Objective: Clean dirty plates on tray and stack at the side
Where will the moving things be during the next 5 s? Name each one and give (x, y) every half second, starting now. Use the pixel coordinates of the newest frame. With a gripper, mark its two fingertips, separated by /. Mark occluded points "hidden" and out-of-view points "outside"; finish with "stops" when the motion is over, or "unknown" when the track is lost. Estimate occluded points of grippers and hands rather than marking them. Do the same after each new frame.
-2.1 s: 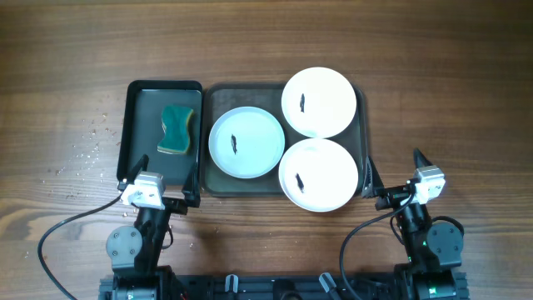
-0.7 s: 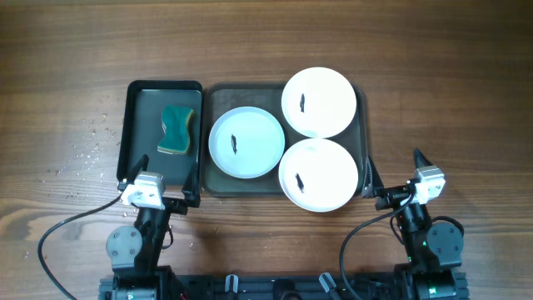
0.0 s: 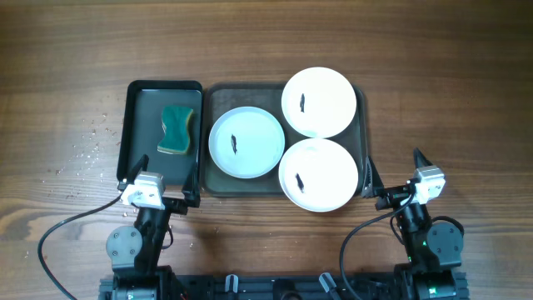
robot's left gripper: (148, 156)/(191, 162) (147, 156)/(191, 162) (148, 153)/(193, 161) (134, 144)/(180, 147) (121, 125)/(170, 113) (147, 128)/(181, 115) (140, 129)/(184, 113) (149, 125)/(174, 116) (145, 120)/(167, 112) (145, 116)/(165, 109) (144, 116)/(163, 110)
robot's right gripper: (370, 157)/(414, 150) (371, 156)/(413, 151) (372, 155)/(406, 154) (376, 145)/(418, 138) (364, 114)/(409, 110) (339, 124)/(366, 123) (296, 126)/(314, 125) (279, 131)/(292, 127) (285, 130)/(289, 129) (284, 135)/(291, 133) (281, 139)/(286, 138)

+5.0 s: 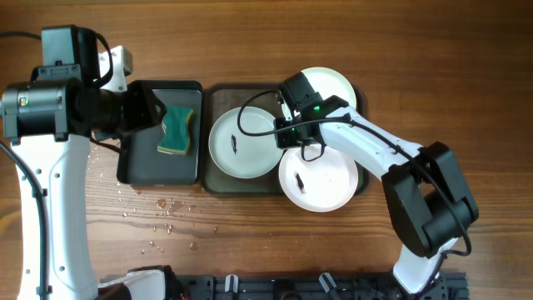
robot's left gripper: (144, 116)/(163, 110) (144, 116)/(162, 110) (143, 116)/(162, 110) (143, 116)/(162, 110) (143, 116)/(162, 110) (143, 116)/(162, 110) (143, 116)/(162, 110) (142, 116)/(160, 110) (141, 123)/(172, 112) (147, 119)/(174, 110) (154, 125)/(179, 118)

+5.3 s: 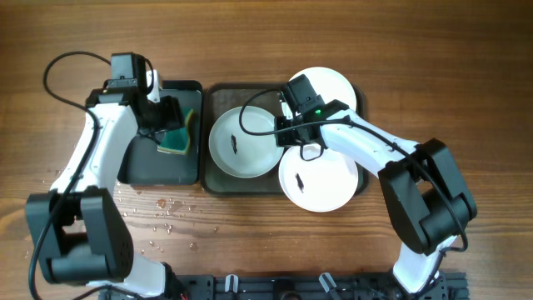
green and yellow sponge: (176, 130) (176, 130) (176, 130) (176, 130) (177, 132) (178, 137) (177, 142) (172, 133) (160, 112) (148, 90) (161, 104)
robot's left gripper: (157, 125)/(181, 119) (168, 128)/(190, 124) (165, 129)/(189, 126) (168, 133)/(188, 130) (176, 133)/(180, 132) (173, 134)/(178, 133) (166, 137)/(187, 135) (177, 141)/(177, 141) (151, 103)/(151, 103) (145, 94)/(145, 94) (156, 104)/(156, 104)

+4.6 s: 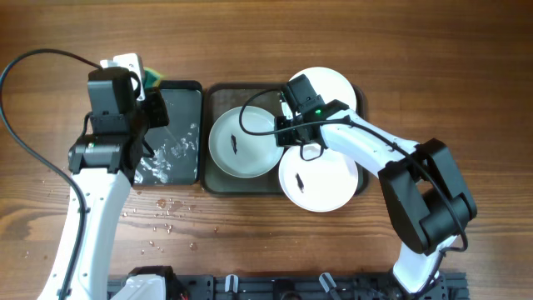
green and yellow sponge: (150, 92) (163, 107) (172, 118) (162, 111) (152, 104) (178, 101) (235, 118) (236, 122) (233, 124) stops
light blue plate: (247, 142) (247, 142) (247, 142) (247, 142) (247, 142) (247, 142) (247, 142) (246, 137) (246, 132) stops
robot's left gripper: (146, 95)/(147, 95) (159, 110)/(159, 110) (173, 119)/(174, 119) (168, 113)/(168, 113) (148, 101)/(148, 101) (172, 98)/(173, 98) (234, 117)/(235, 117) (234, 120)/(234, 120) (231, 121)/(231, 121) (232, 124)/(233, 124) (237, 126)/(237, 126)

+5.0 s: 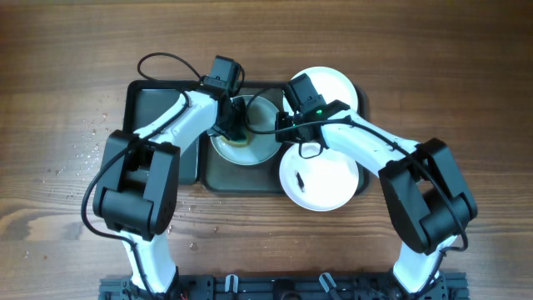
green and yellow sponge: (236, 127) (233, 129) (231, 130) (228, 132) (243, 130) (258, 128) (187, 110) (165, 125) (157, 132) stops
robot's left gripper: (237, 126)/(237, 126) (252, 132)/(252, 132) (249, 117)/(249, 117) (231, 132)/(232, 132) (250, 135)/(250, 135) (263, 132)/(263, 132) (182, 110)/(182, 110) (148, 120)/(148, 120) (153, 133)/(153, 133) stops
robot's right gripper: (283, 131)/(283, 131) (285, 131)/(286, 131) (281, 133)/(281, 133) (281, 133)/(281, 133) (283, 133)/(283, 133) (283, 132)/(283, 132) (279, 134)/(283, 134) (276, 137)/(287, 136) (278, 138)/(286, 137) (293, 125)/(306, 124) (383, 119)/(388, 119)

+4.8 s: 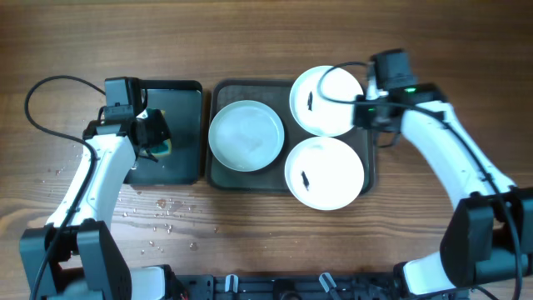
robot's right gripper: (356, 117)/(370, 118) (381, 122)/(391, 121) (369, 132)/(378, 131) (367, 128)/(374, 128) (369, 132)/(371, 132) (365, 132)/(366, 132) (362, 130)/(366, 130) (340, 113)/(352, 113) (276, 124)/(290, 120) (274, 128)/(288, 125) (275, 134)/(284, 132)

